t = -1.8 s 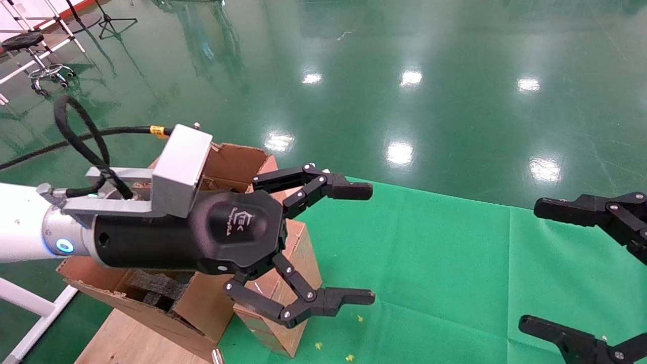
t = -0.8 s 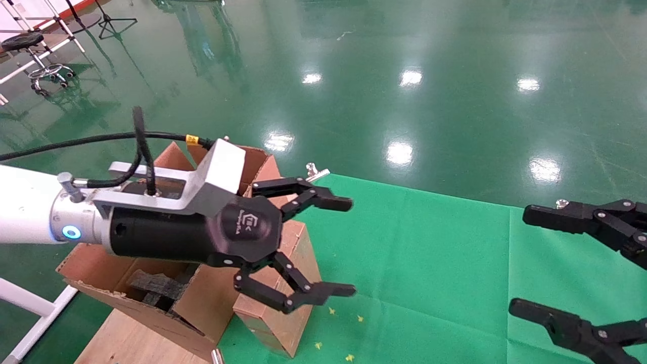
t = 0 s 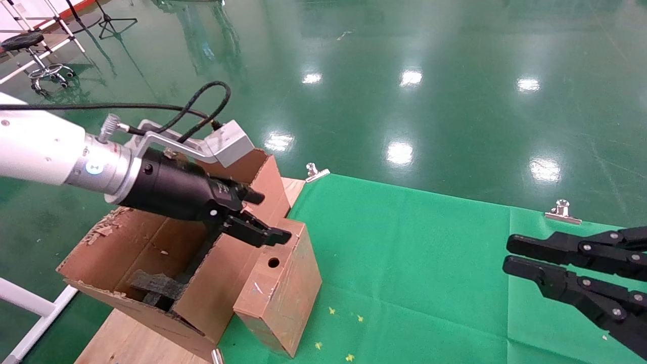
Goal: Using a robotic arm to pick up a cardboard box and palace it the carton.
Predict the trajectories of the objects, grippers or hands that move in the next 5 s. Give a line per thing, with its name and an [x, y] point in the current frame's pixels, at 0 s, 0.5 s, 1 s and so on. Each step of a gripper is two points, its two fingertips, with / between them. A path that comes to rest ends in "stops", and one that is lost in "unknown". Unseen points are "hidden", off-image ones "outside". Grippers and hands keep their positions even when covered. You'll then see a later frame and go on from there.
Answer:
small brown cardboard box: [279, 286] [279, 286] [279, 286] [279, 286] [279, 286] [262, 267] [218, 220] [174, 173] [146, 166] [141, 218] [148, 227]
robot's left gripper: [289, 238]/[276, 199] [294, 249]/[273, 221] [298, 272]/[277, 241] [299, 282]/[278, 250] [298, 281]/[278, 250] [298, 278]/[283, 255] [289, 209]/[282, 198] [207, 89]/[198, 78] [152, 159]/[143, 152] [145, 190]/[137, 184] [150, 208]/[143, 202]
robot's right gripper: [605, 305]/[608, 270] [603, 290]/[604, 282] [603, 289]/[604, 283] [603, 289]/[604, 283] [603, 293]/[605, 279] [608, 316]/[613, 262] [626, 347]/[633, 246] [636, 360]/[642, 242] stops

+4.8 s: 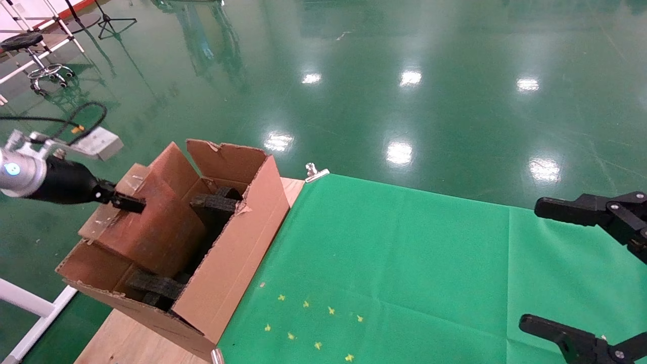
small brown cardboard box: [145, 221] [153, 235] [157, 241] [157, 237] [187, 253] [194, 257] [194, 257] [194, 257] [194, 257] [194, 257] hidden
robot's left gripper: [147, 197]/[139, 191] [157, 224]/[150, 219] [161, 233]/[155, 229] [160, 232]/[151, 227] [168, 208]/[152, 197] [187, 191]/[166, 172] [226, 190]/[207, 167] [283, 193]/[268, 164] [330, 209]/[319, 167] [362, 256]/[358, 186] [369, 304]/[372, 207]

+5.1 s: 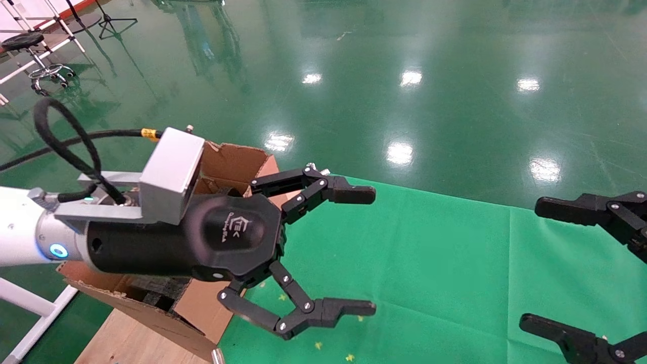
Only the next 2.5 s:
robot's left gripper: [369, 303]/[371, 206] [369, 293]/[369, 202] stops

